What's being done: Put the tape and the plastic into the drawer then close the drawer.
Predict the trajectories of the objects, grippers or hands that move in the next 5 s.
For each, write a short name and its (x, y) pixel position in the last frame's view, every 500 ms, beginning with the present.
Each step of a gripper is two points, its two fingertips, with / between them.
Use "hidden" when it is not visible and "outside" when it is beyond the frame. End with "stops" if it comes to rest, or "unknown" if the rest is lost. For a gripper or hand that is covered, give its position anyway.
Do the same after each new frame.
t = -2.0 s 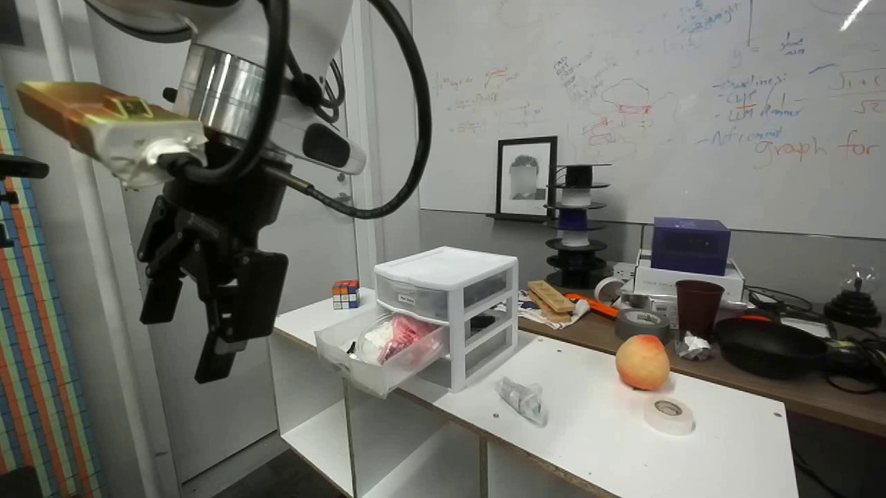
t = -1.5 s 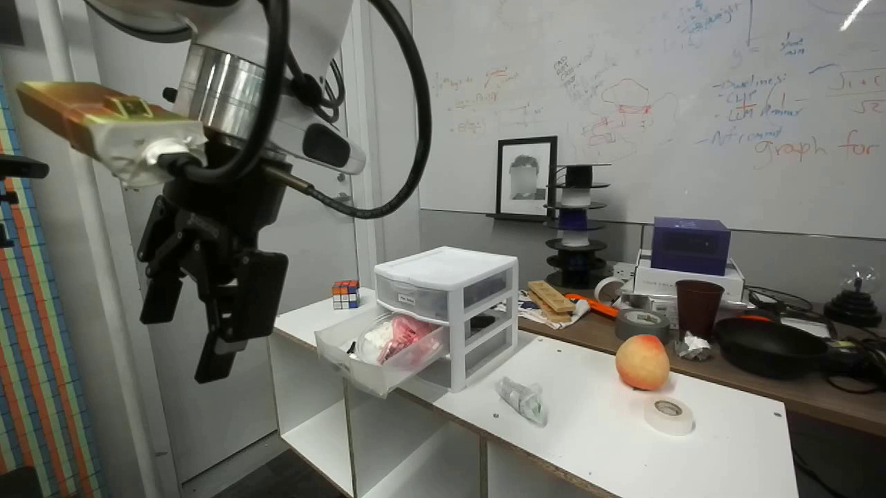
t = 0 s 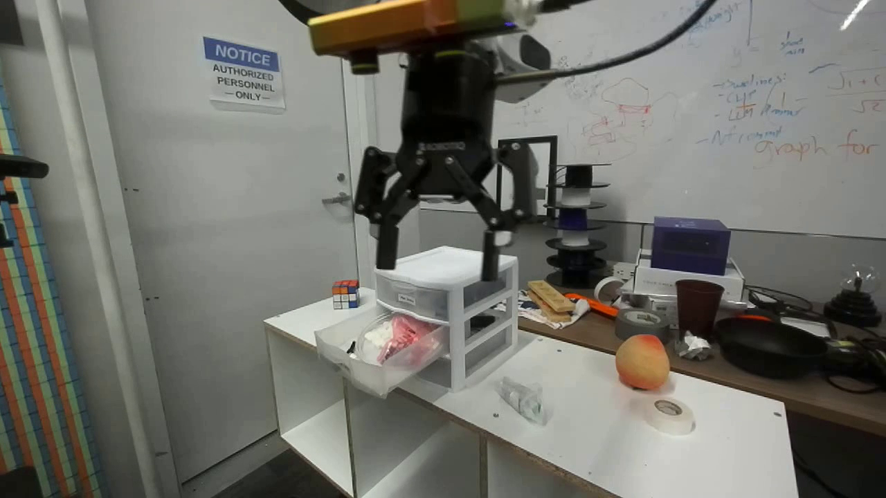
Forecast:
white tape roll: (669, 415) (669, 415) (669, 415) (669, 415) (669, 415) (667, 415) (665, 414) (663, 411) (661, 409) (639, 390) (610, 366)
gripper: (485, 281)/(387, 272) (662, 346)/(558, 344) (684, 365)/(603, 367) (703, 383)/(630, 389) (713, 405)/(641, 409) (682, 413)/(615, 414) (705, 426)/(641, 428) (688, 420)/(645, 422) (684, 425)/(639, 424) (687, 391)/(637, 387) (657, 373)/(606, 369)

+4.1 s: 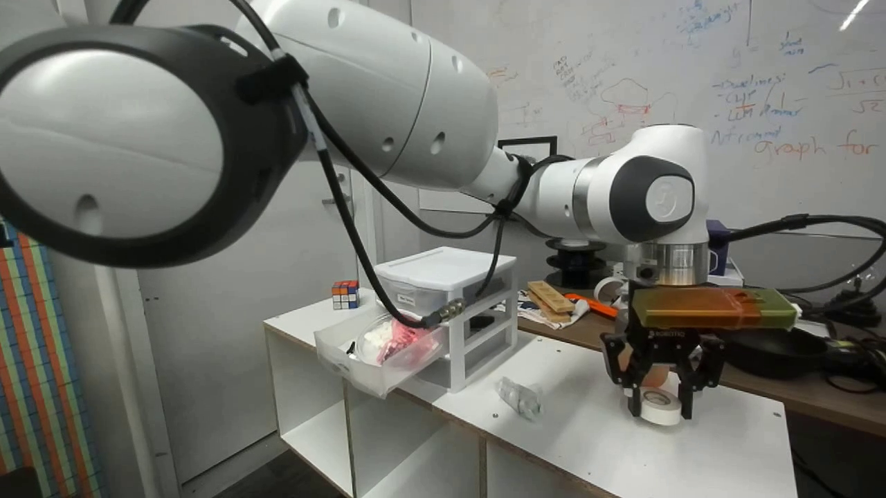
white tape roll: (660, 408) (631, 384) (602, 359) (570, 335) (524, 329) (511, 332) (456, 336) (393, 326) (375, 323) (367, 341) (369, 348)
gripper: (684, 419)/(638, 418) (684, 384)/(632, 379) (647, 367)/(597, 365) (598, 344)/(551, 347) (546, 334)/(500, 336) (541, 341)/(495, 342) (477, 349)/(433, 351) (416, 330)/(377, 335) (395, 326)/(360, 329) (381, 351)/(347, 351) (391, 353)/(349, 352)

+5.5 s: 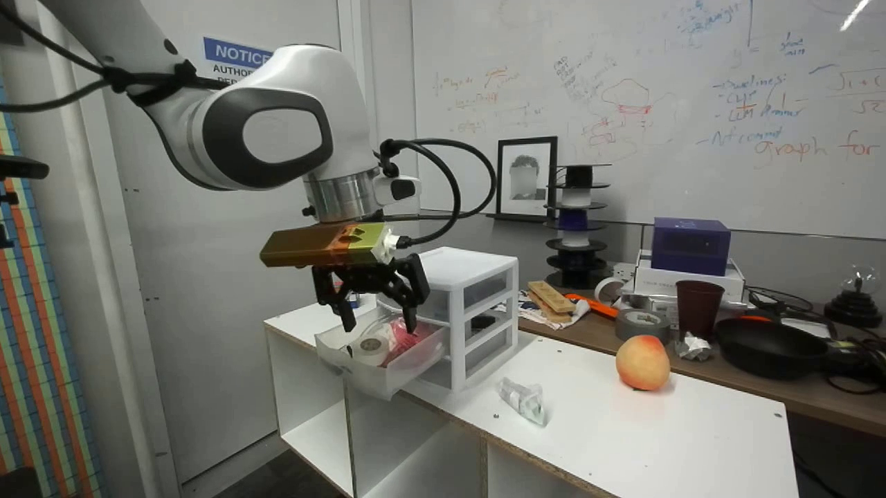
crumpled clear plastic wrapper: (522, 400) (522, 400) (522, 400) (522, 400) (522, 400) (527, 398) (534, 396) (493, 403) (420, 416) (347, 429) (338, 323)
gripper: (409, 329)/(352, 329) (441, 361)/(375, 347) (513, 393)/(428, 382) (548, 398)/(476, 407) (561, 398)/(503, 419) (560, 395)/(523, 413) (546, 408)/(537, 413) (529, 419)/(523, 422) (458, 487)/(449, 488) (370, 489)/(359, 490) (349, 316)/(342, 318)

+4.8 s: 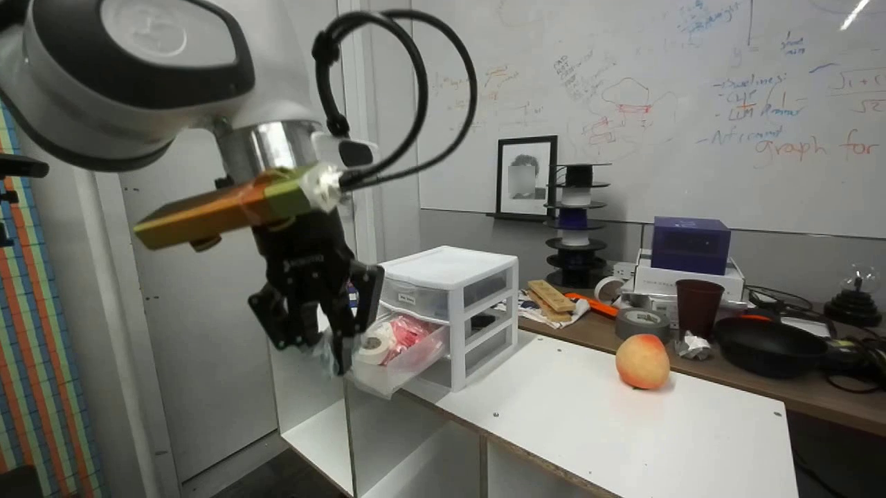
white tape roll: (371, 350) (371, 350) (371, 350) (368, 350) (366, 350) (364, 350) (364, 350) (363, 351) (360, 350) (353, 346) (347, 343)
crumpled clear plastic wrapper: (331, 351) (350, 287) (388, 322) (387, 329) (387, 336) (384, 339) (379, 336) (377, 340) (379, 346) stops
gripper: (347, 374)/(339, 376) (368, 300)/(361, 302) (402, 338)/(396, 339) (414, 345)/(409, 345) (402, 345)/(397, 346) (397, 349)/(392, 349) (395, 345)/(390, 346) (387, 341)/(382, 342) (393, 363)/(390, 363) (402, 362)/(393, 363) (403, 342)/(365, 346)

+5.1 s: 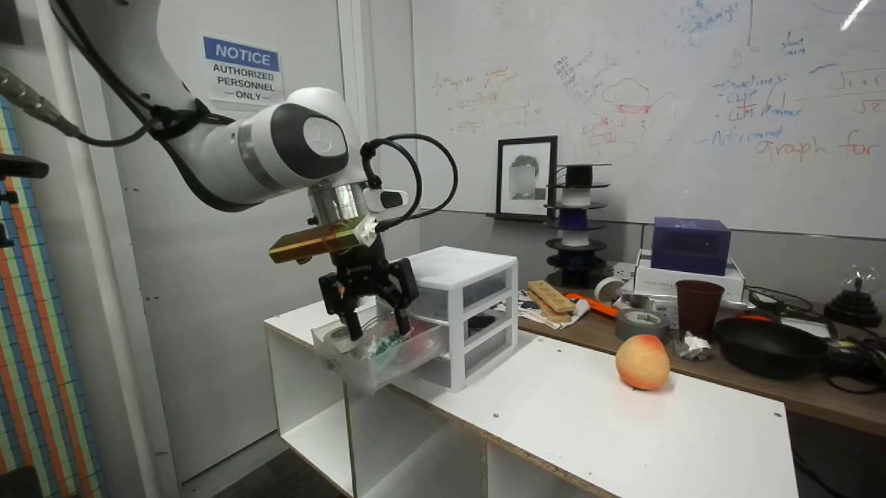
white tape roll: (345, 342) (348, 344) (352, 345) (353, 346) (353, 346) (359, 344) (368, 340) hidden hidden hidden hidden
crumpled clear plastic wrapper: (382, 350) (384, 350) (386, 350) (386, 350) (386, 350) (392, 347) (401, 343) (411, 341) (419, 339) hidden hidden
translucent plastic drawer: (379, 347) (381, 348) (382, 350) (382, 350) (382, 350) (388, 348) (400, 342) (416, 335) (430, 328) (447, 322) (444, 321)
gripper: (403, 333)/(359, 339) (388, 313)/(338, 322) (364, 309)/(315, 320) (329, 343)/(285, 346) (313, 385)/(298, 384) (326, 389)/(323, 389) (346, 370)/(343, 371) (367, 376)/(364, 376) (400, 356)/(397, 356) (419, 342)/(416, 342) (388, 367)/(385, 366)

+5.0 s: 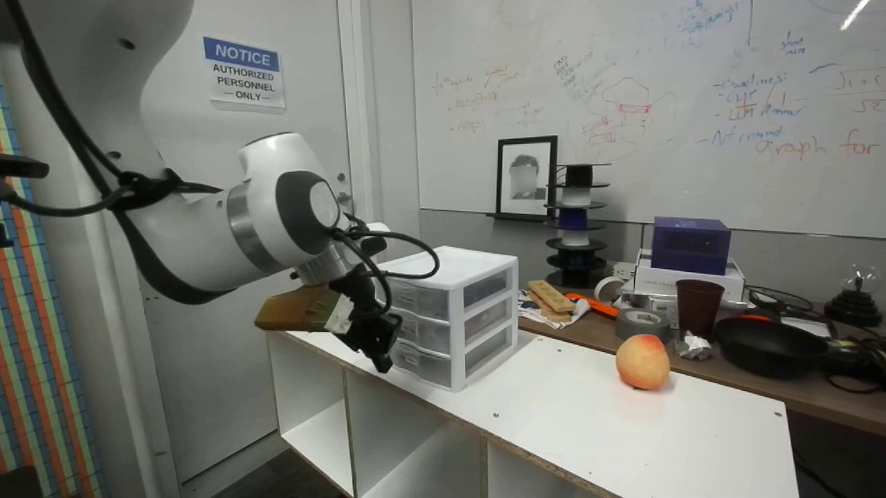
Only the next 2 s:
gripper: (388, 367)/(385, 366) (294, 424)/(290, 423) (253, 400)/(250, 398) (197, 282)/(193, 281) (159, 161)/(140, 164)

